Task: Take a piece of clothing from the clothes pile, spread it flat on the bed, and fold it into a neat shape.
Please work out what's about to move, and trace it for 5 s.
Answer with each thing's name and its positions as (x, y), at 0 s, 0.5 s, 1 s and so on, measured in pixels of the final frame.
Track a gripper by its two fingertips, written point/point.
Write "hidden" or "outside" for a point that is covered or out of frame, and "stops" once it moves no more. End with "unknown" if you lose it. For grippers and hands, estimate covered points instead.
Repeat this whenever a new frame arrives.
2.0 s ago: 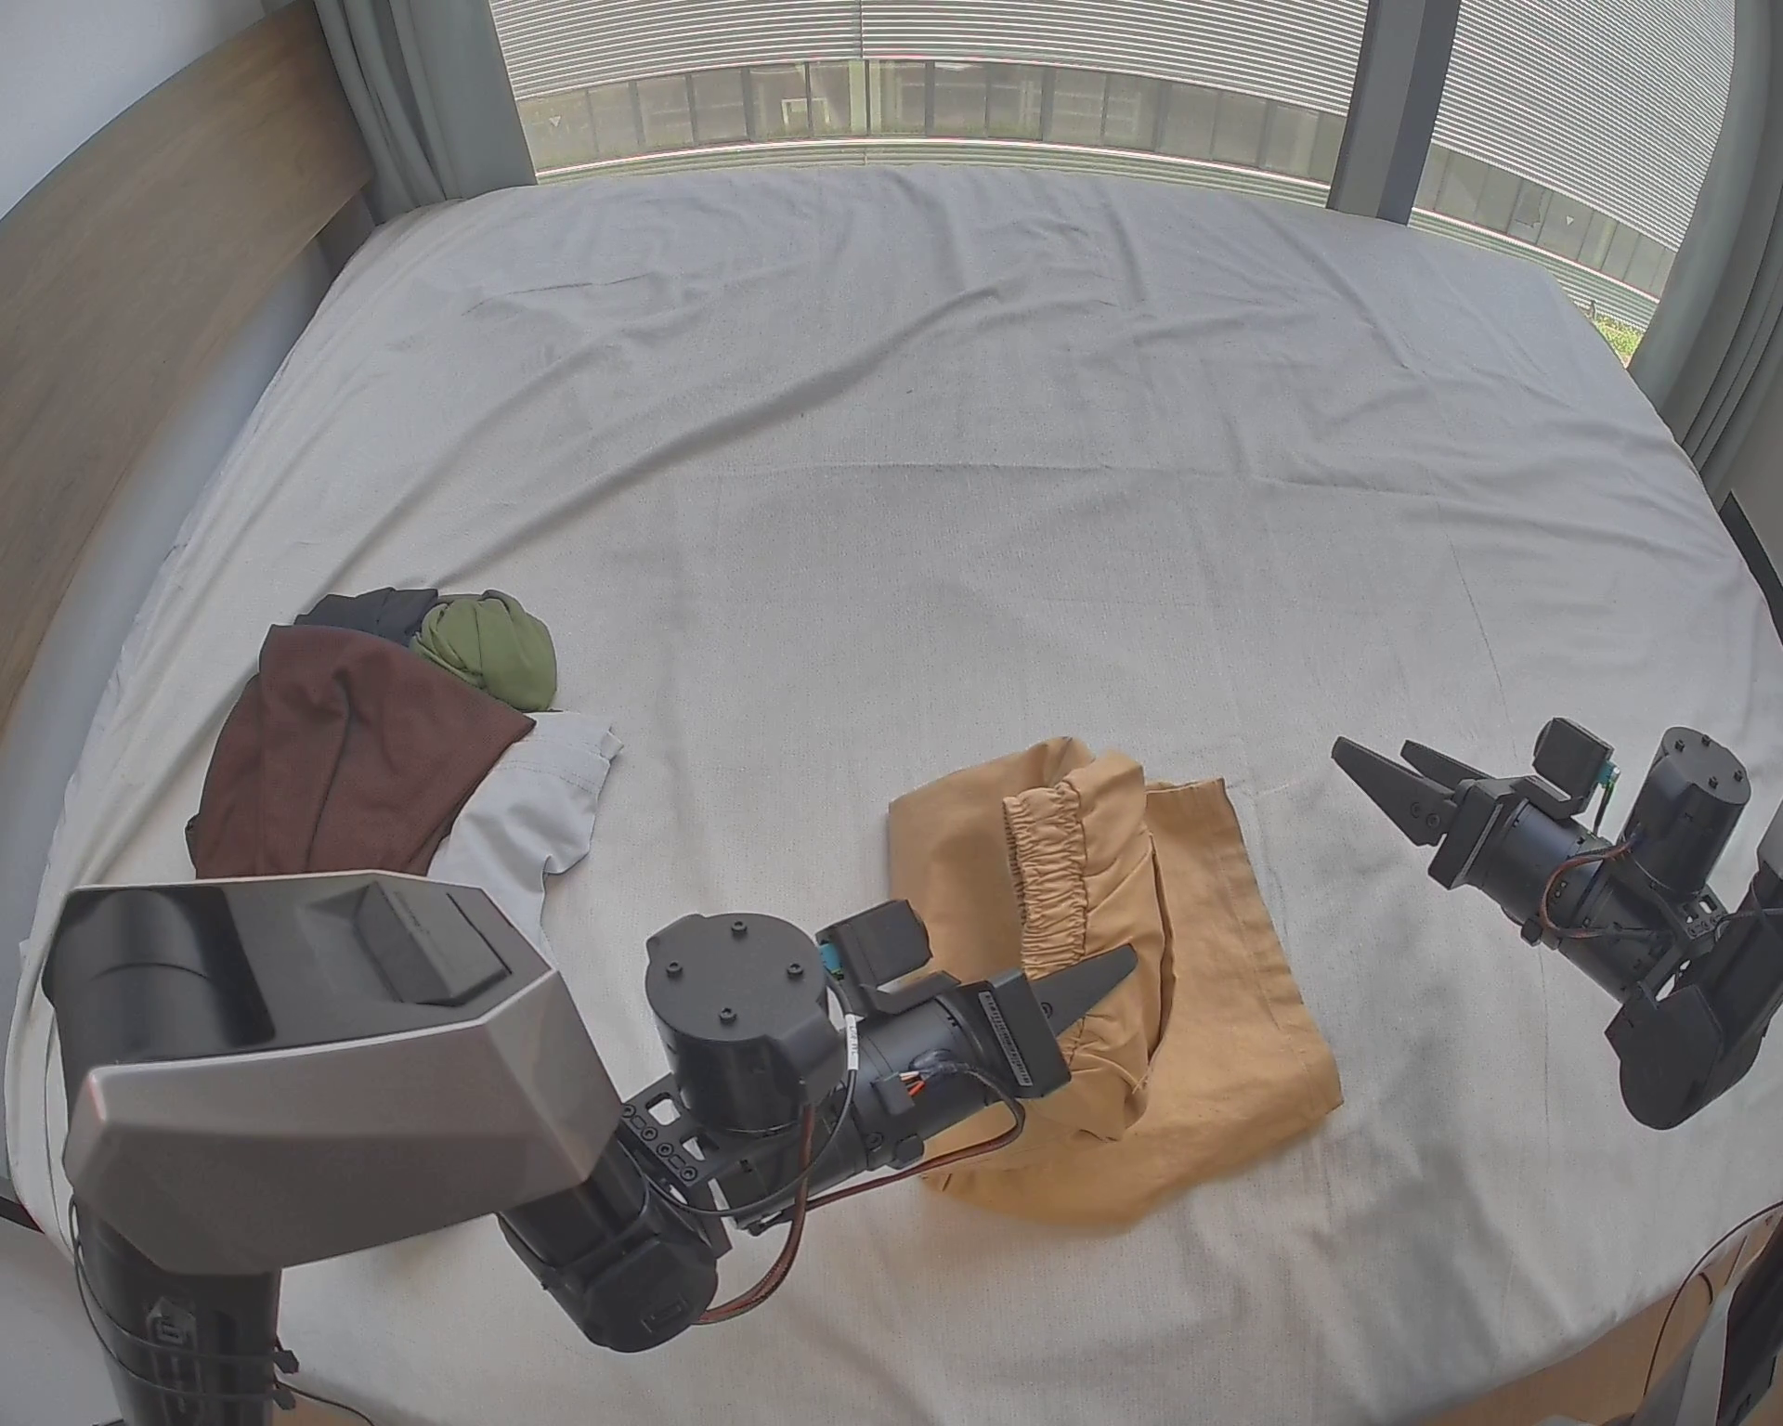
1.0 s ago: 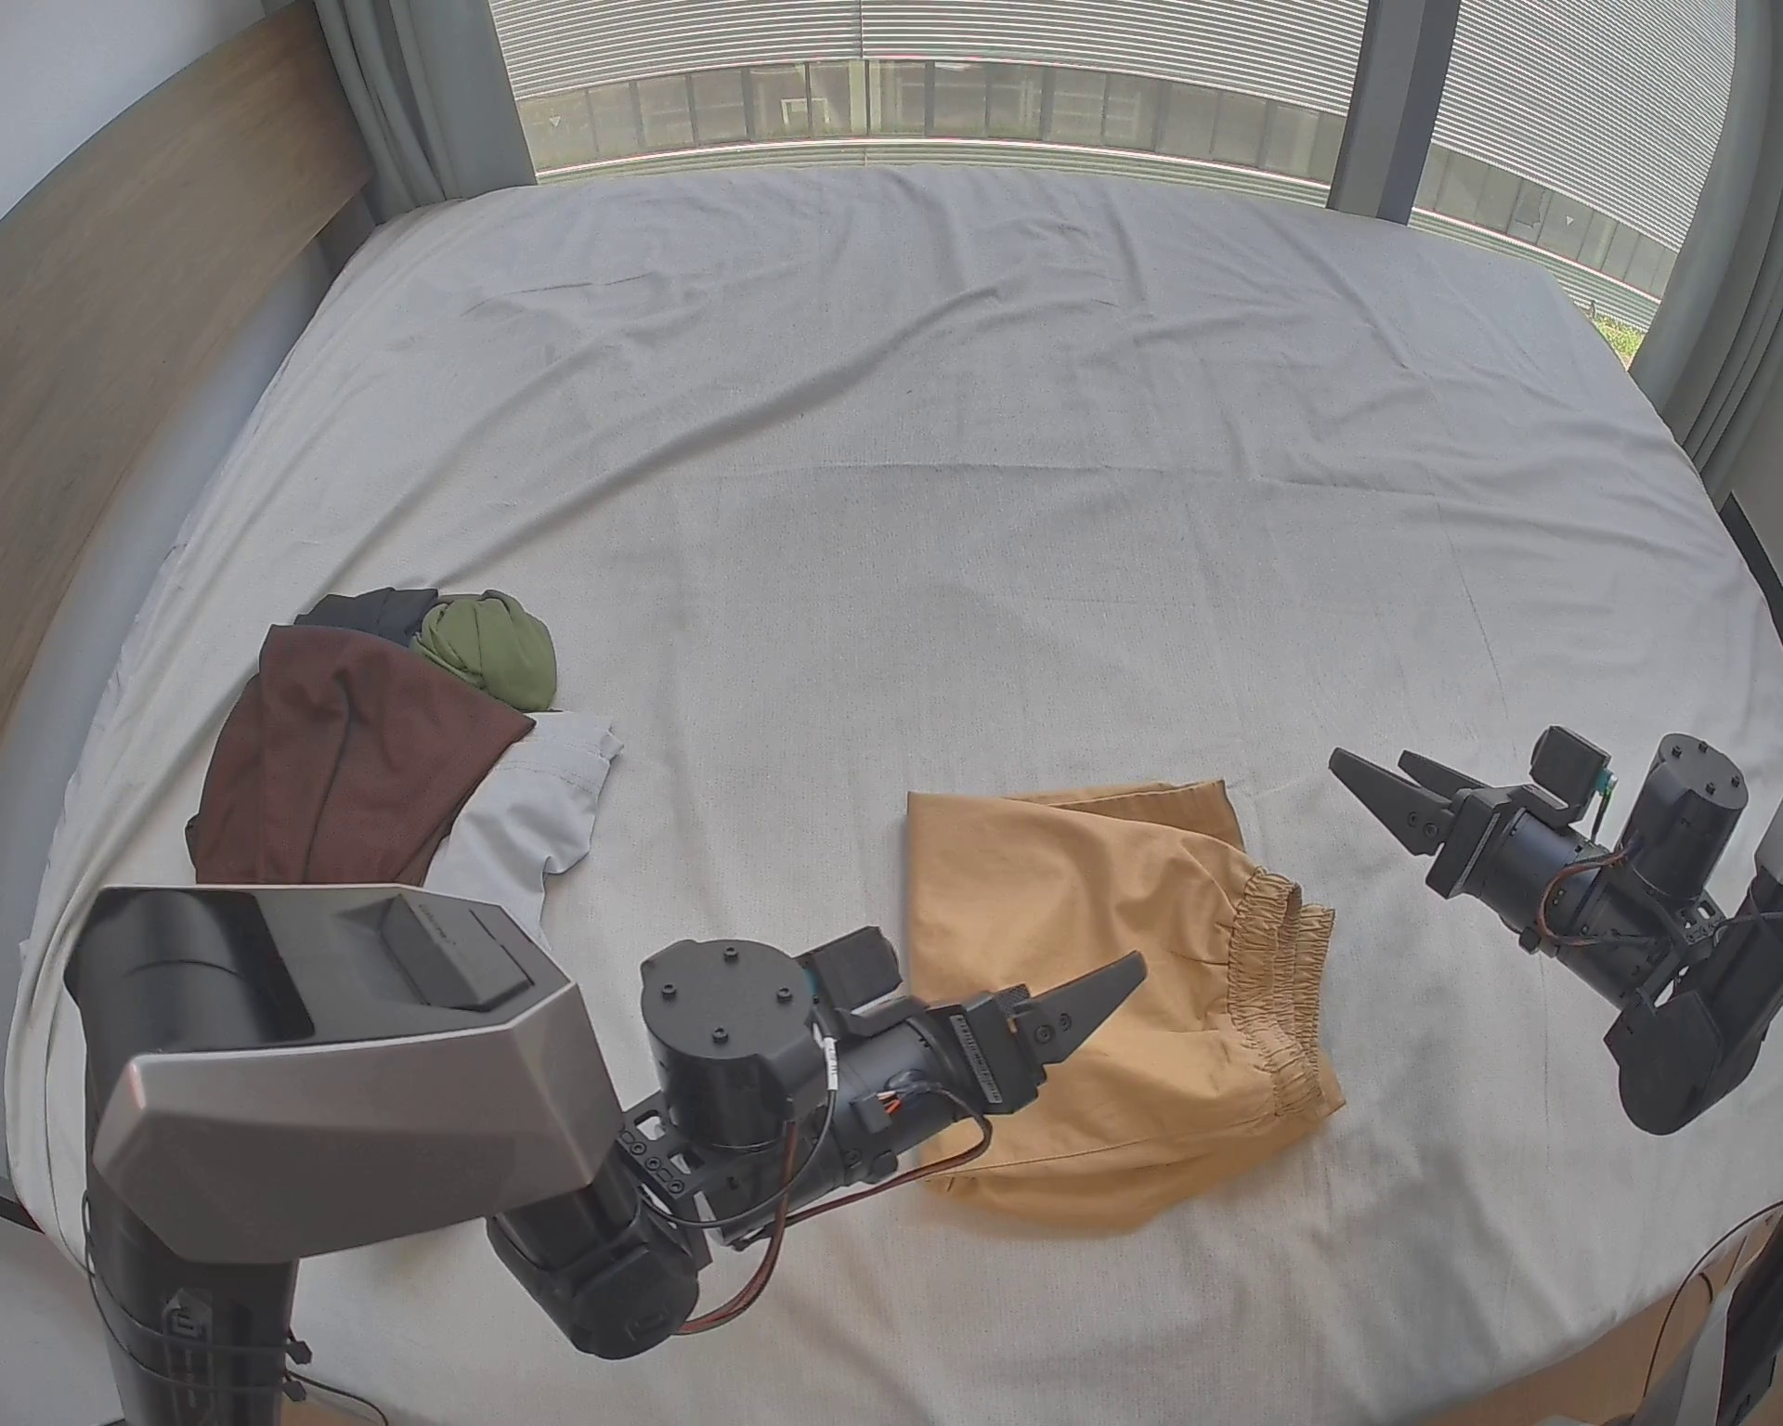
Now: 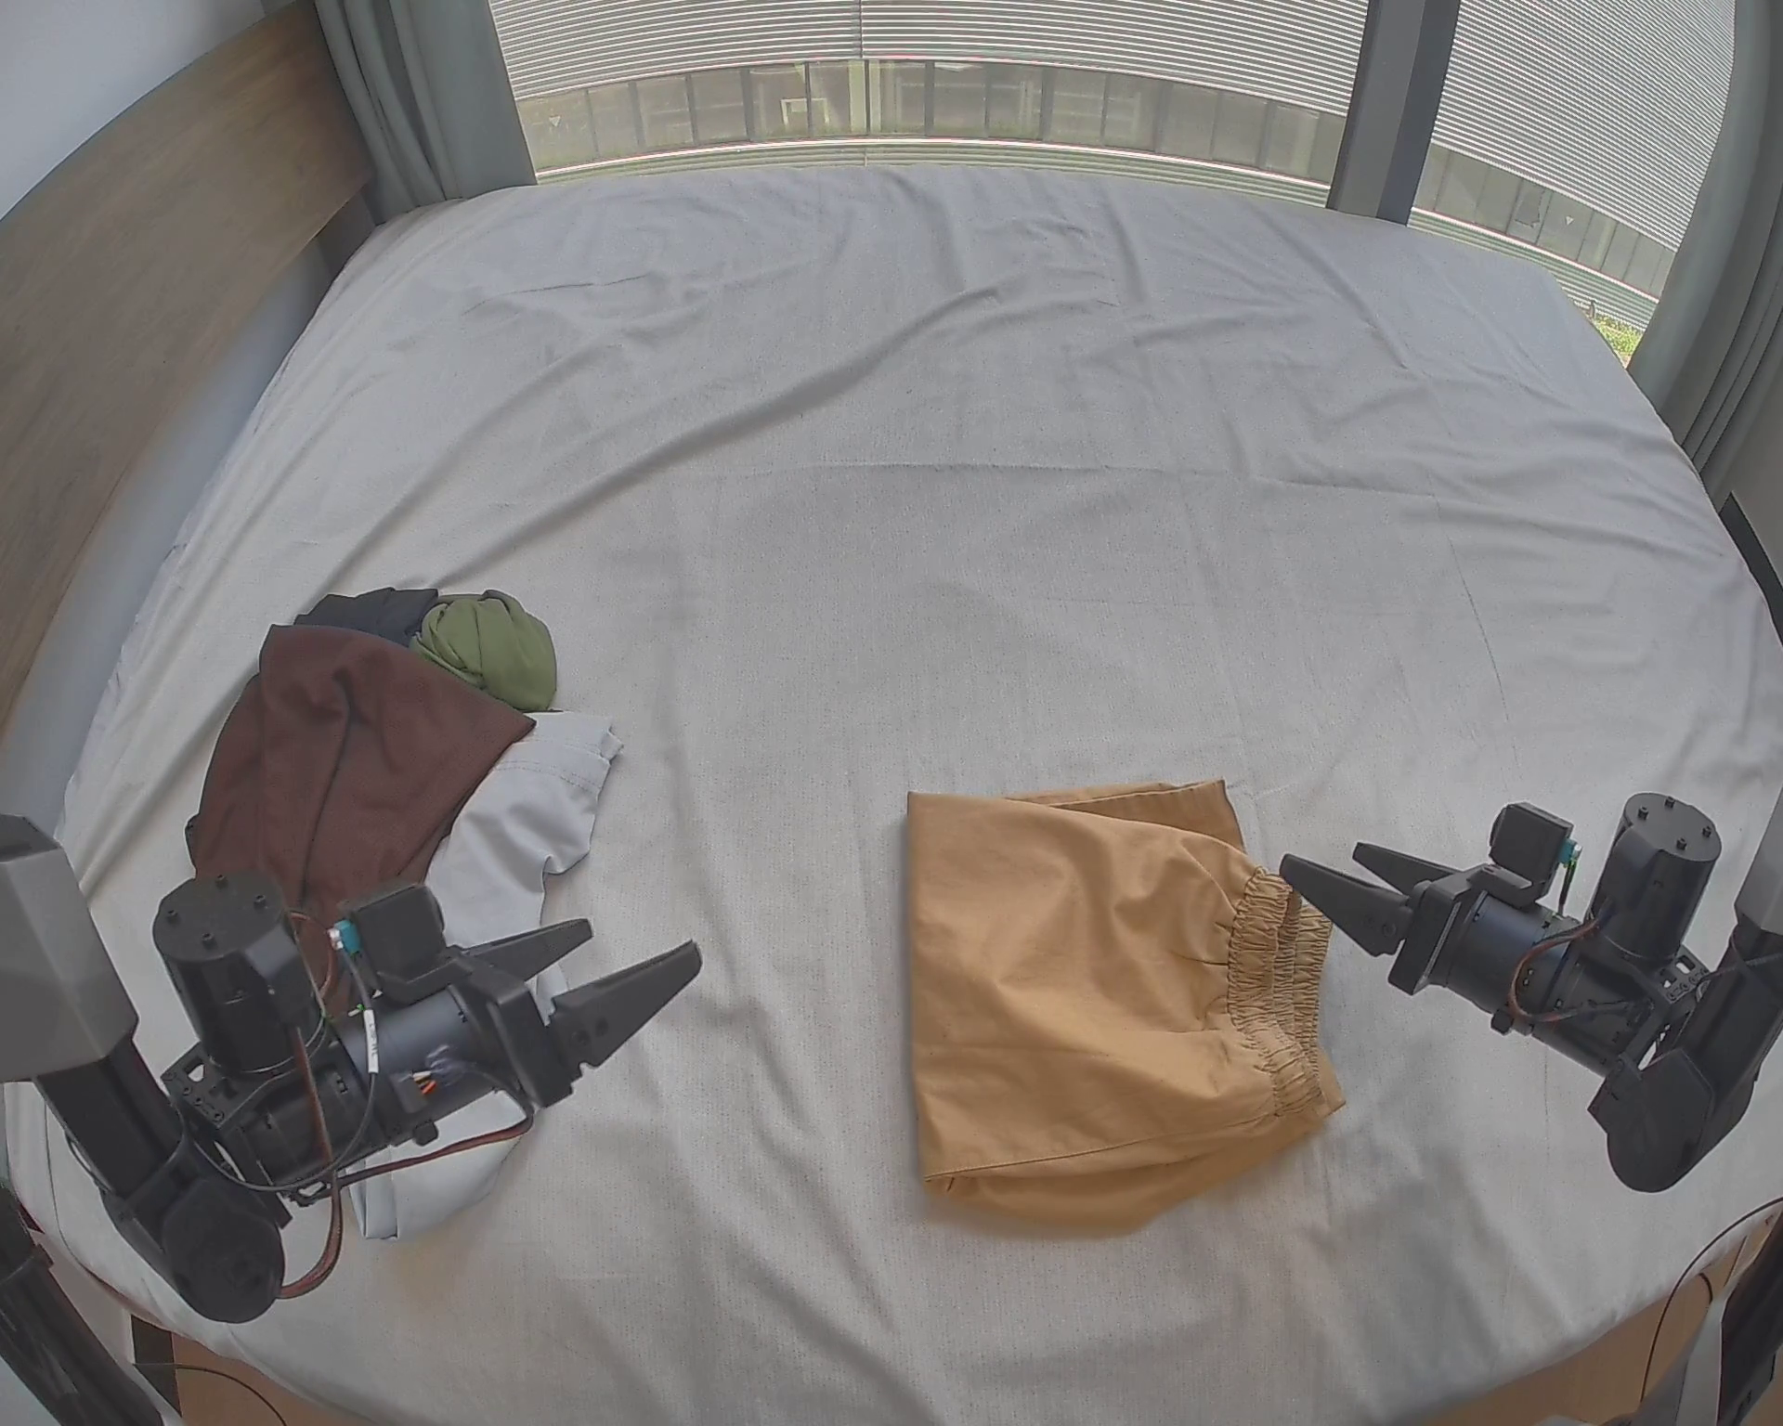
tan shorts: (1109, 1003) (1109, 1003) (1109, 1003) (1109, 1003) (1109, 1003) (1108, 1003) (1102, 999) (1081, 980) (1065, 943) (1032, 867) (1003, 774)
robot's left gripper: (590, 922)/(694, 949) (508, 1001)/(607, 1106) (502, 1021)/(600, 1120) (509, 1029)/(605, 1127) (510, 1030)/(607, 1128) (508, 1027)/(605, 1126) (506, 1025)/(602, 1124) (498, 1015)/(596, 1114) stops
robot's right gripper: (1291, 853)/(1362, 841) (1283, 960)/(1362, 933) (1272, 1056)/(1351, 1032) (1238, 1083)/(1309, 1078) (1212, 1081)/(1280, 1078) (1221, 1078)/(1261, 1076) (1213, 1079)/(1231, 1077) (1182, 994)/(1198, 990) (1157, 903)/(1170, 899) (1131, 789)/(1141, 787) (1101, 666)/(1111, 673)

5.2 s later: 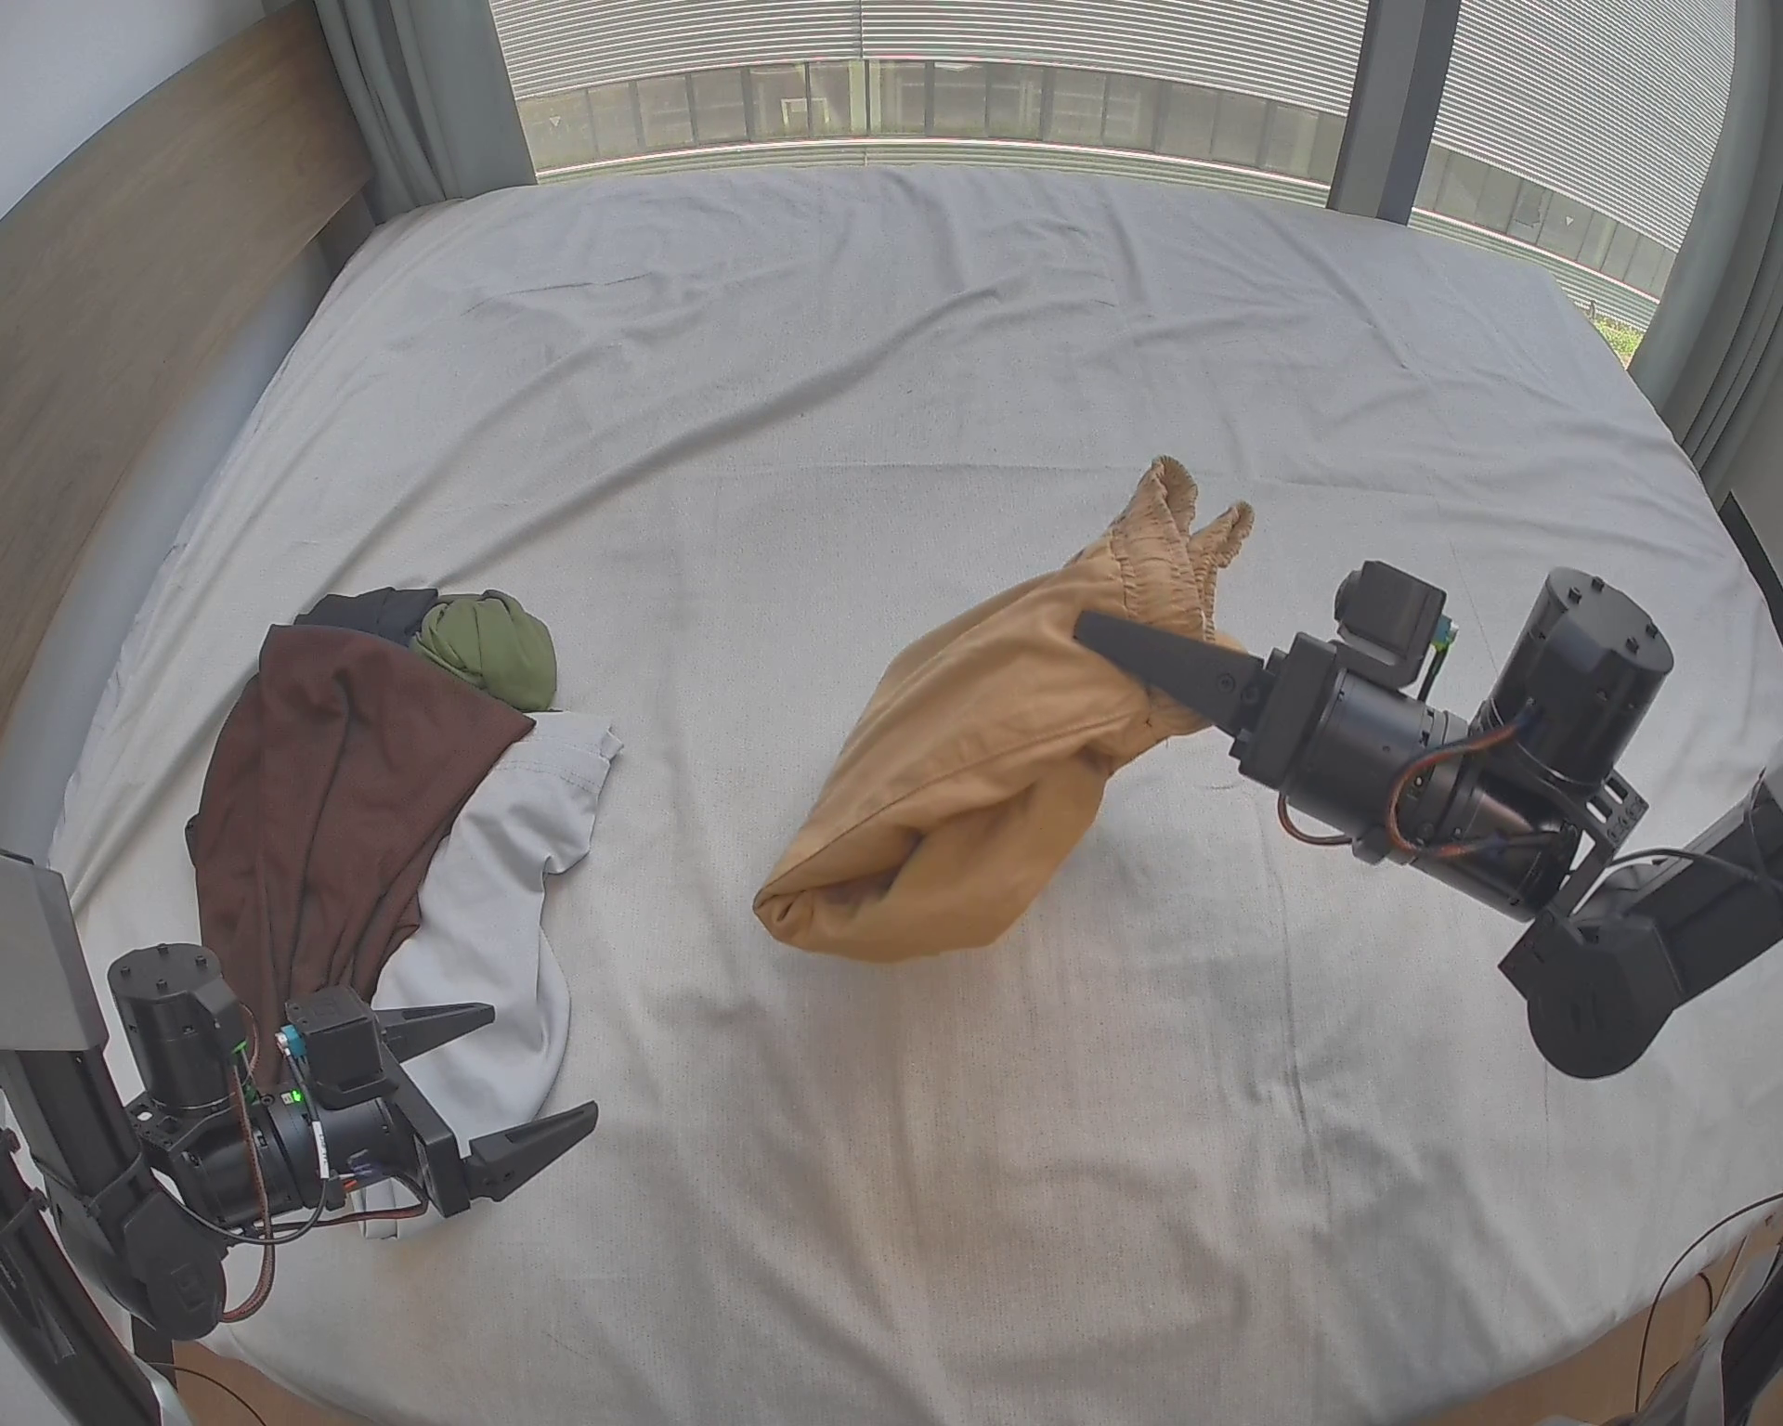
tan shorts: (992, 733) (962, 667) (930, 631) (914, 604) (909, 502) (924, 609) (946, 674) (961, 690) (971, 697) stops
robot's right gripper: (1086, 614)/(1098, 623) (1045, 527)/(1059, 540) (998, 518)/(1013, 530) (977, 486)/(993, 500) (976, 383)/(991, 399) (977, 503)/(992, 514) (1026, 674)/(1041, 681) (1051, 693)/(1067, 700) (1028, 807)/(1101, 816) (906, 921)/(991, 904) (918, 647)/(991, 667)

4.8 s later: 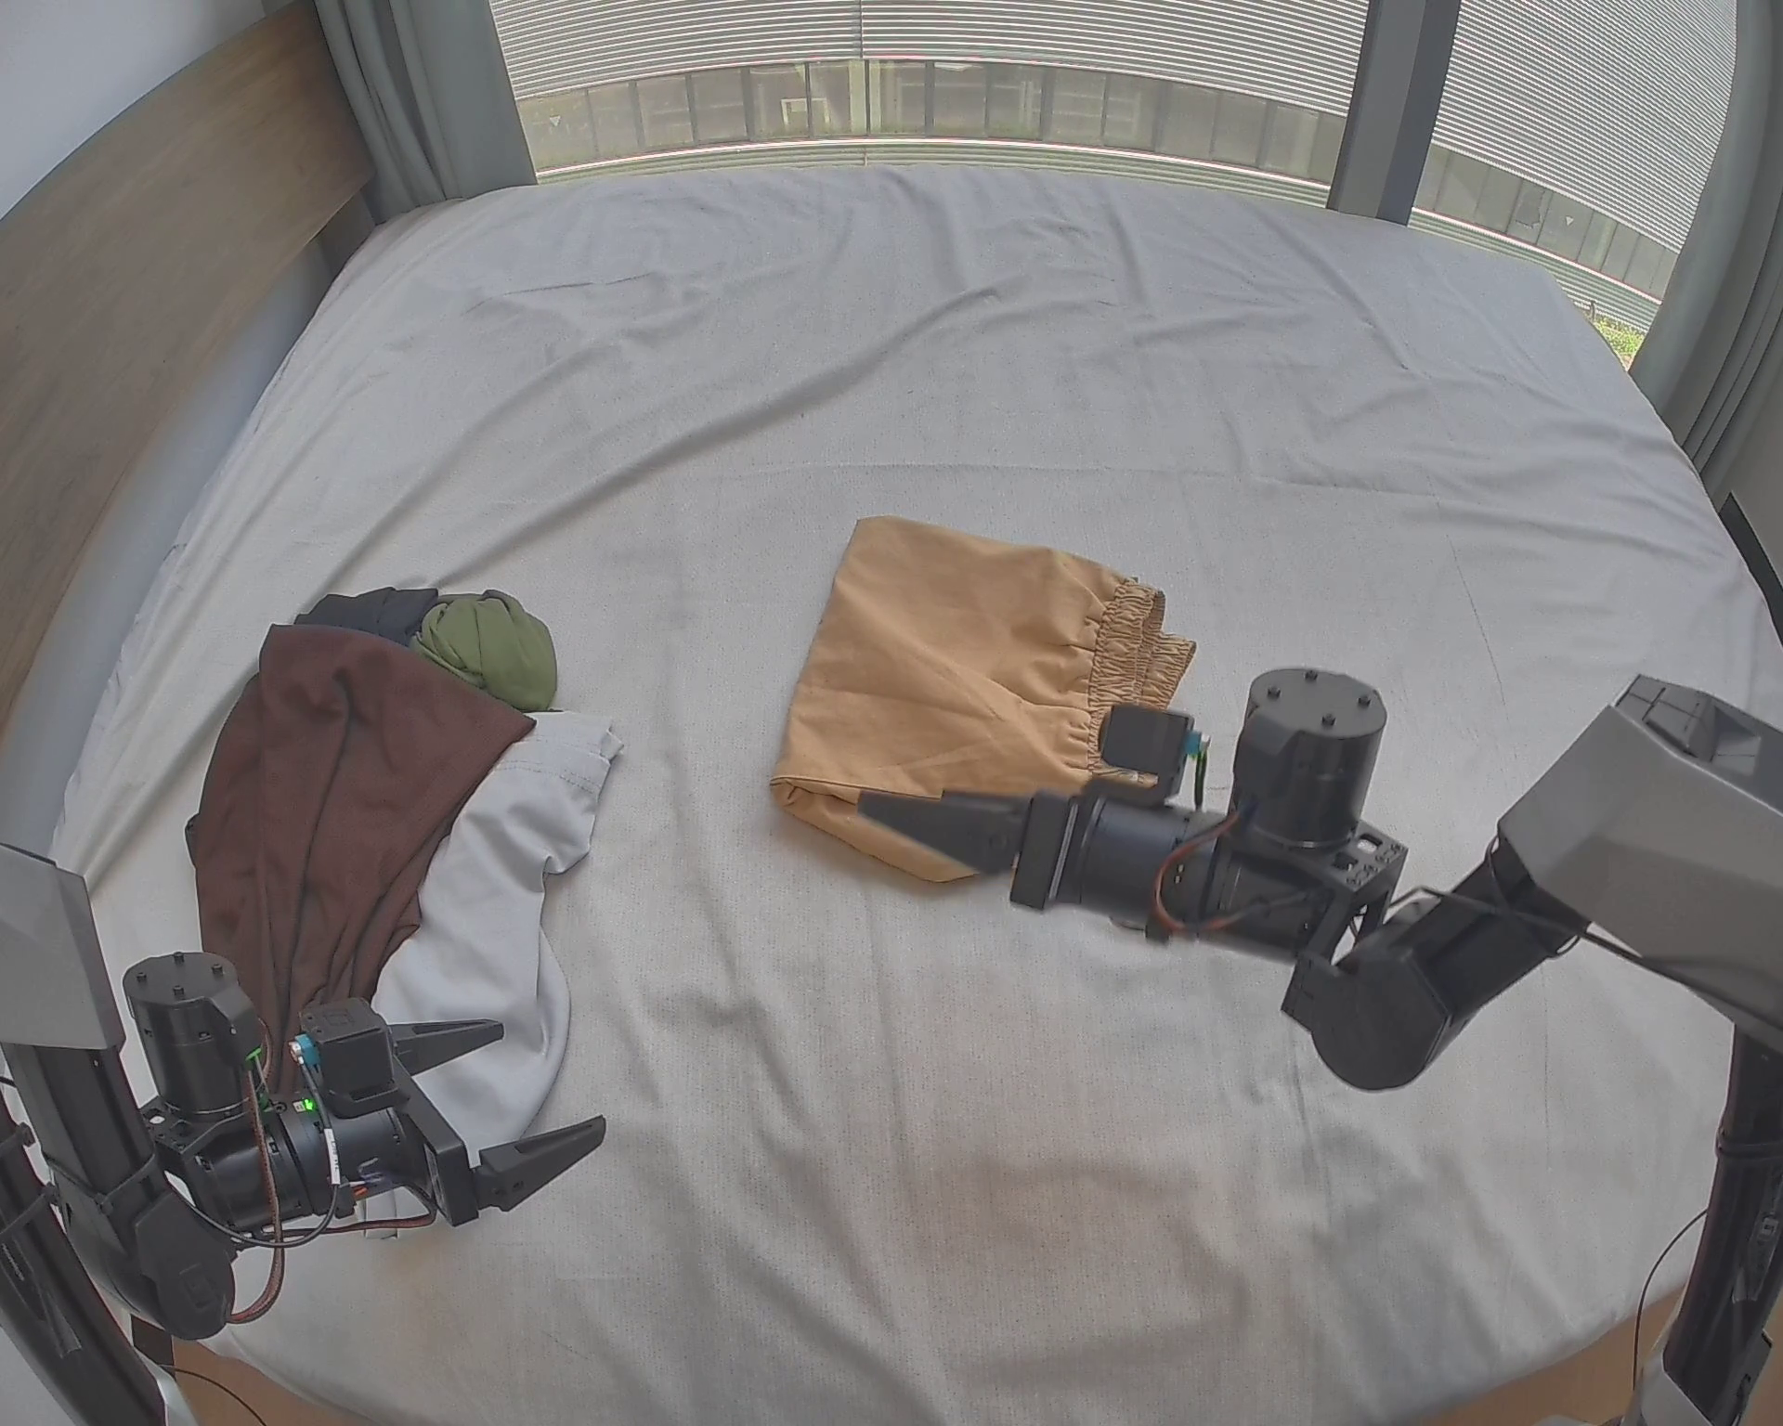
robot's left gripper: (501, 1030)/(598, 1125) (501, 1031)/(597, 1125) (502, 1032)/(598, 1126) (489, 1005)/(586, 1097) (348, 859)/(417, 944) (241, 1086)/(293, 1212) (185, 1233)/(257, 1416) (119, 1188)/(241, 1295) (78, 1193)/(203, 1261) stops
robot's right gripper: (866, 795)/(949, 791) (1004, 628)/(1067, 656) (1014, 688)/(1078, 714) (1054, 632)/(1119, 661) (1307, 594)/(1355, 585) (1632, 792)/(1617, 707) (1757, 1137)/(1770, 986) (1730, 1136)/outside (1697, 1174)/outside (1687, 1184)/(1779, 1121) (1687, 1184)/(1779, 1121)

